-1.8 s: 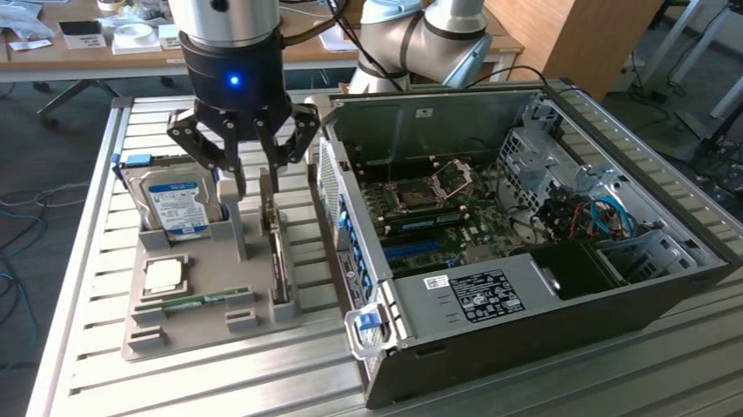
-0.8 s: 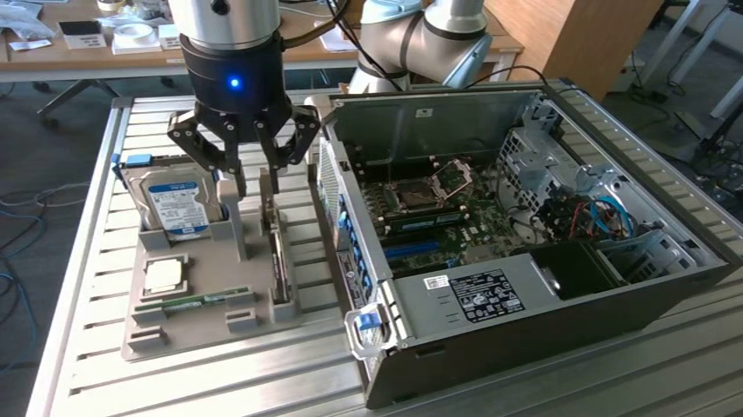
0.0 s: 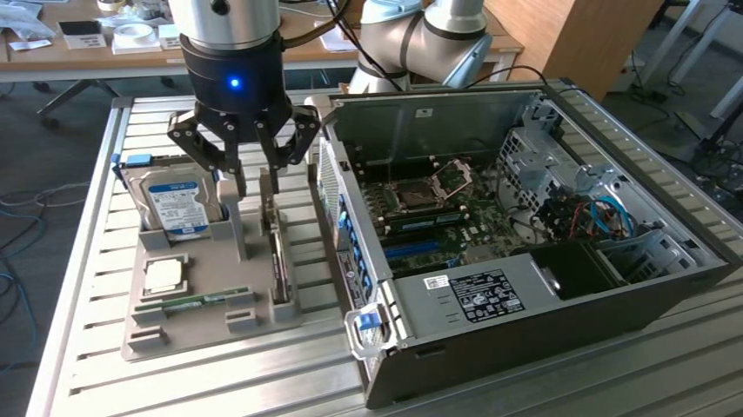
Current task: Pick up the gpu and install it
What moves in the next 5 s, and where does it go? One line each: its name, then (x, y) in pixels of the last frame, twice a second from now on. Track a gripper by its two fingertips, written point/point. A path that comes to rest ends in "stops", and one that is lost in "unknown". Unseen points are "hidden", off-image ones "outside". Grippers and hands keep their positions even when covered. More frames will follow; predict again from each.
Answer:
gripper: (275, 190)/(245, 193) (275, 190)/(245, 193) (275, 190)/(246, 193) (275, 194)/(246, 196) (278, 196)/(249, 199) (279, 200)/(251, 203) (280, 204)/(252, 207) (281, 206)/(252, 209) stops

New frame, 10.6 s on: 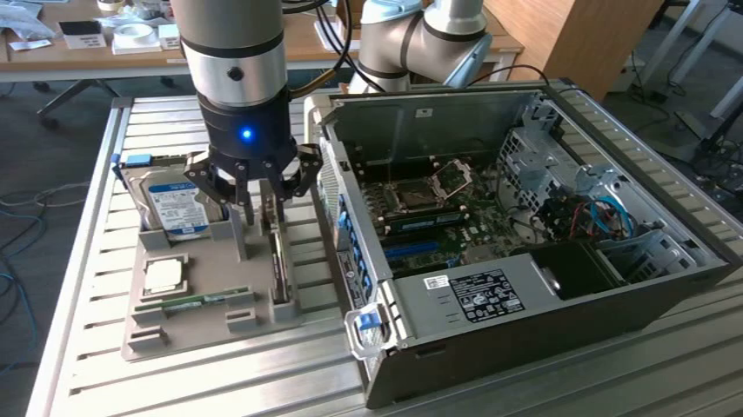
gripper: (281, 218)/(253, 221) (281, 218)/(253, 221) (281, 220)/(254, 222) (281, 224)/(254, 227) (282, 227)/(256, 230) (284, 231)/(257, 234) (285, 235)/(259, 238) (287, 238)/(261, 241) (288, 239)/(263, 242) stops

